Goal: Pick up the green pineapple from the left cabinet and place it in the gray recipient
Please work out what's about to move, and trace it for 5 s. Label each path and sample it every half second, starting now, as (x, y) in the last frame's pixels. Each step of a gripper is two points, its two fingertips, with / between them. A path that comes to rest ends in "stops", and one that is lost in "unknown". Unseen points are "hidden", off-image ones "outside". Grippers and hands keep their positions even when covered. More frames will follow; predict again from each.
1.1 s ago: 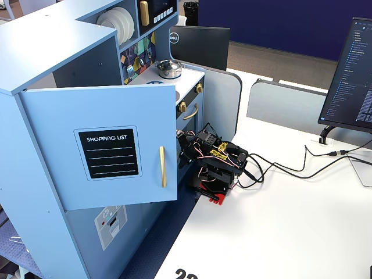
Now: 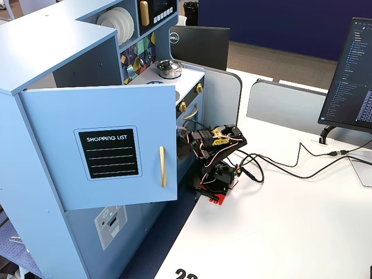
green toy pineapple: hidden hidden hidden hidden hidden hidden (169, 85) (156, 81) (143, 83) hidden hidden
black robot gripper: (170, 164)/(173, 162) (150, 161)/(153, 151) (135, 158)/(138, 146) (129, 157)/(131, 147) (123, 155)/(125, 147) (145, 142)/(148, 135) (160, 98)/(166, 93) (150, 86)/(157, 81) (135, 95)/(145, 89) (138, 110)/(149, 103) (157, 125)/(161, 121)

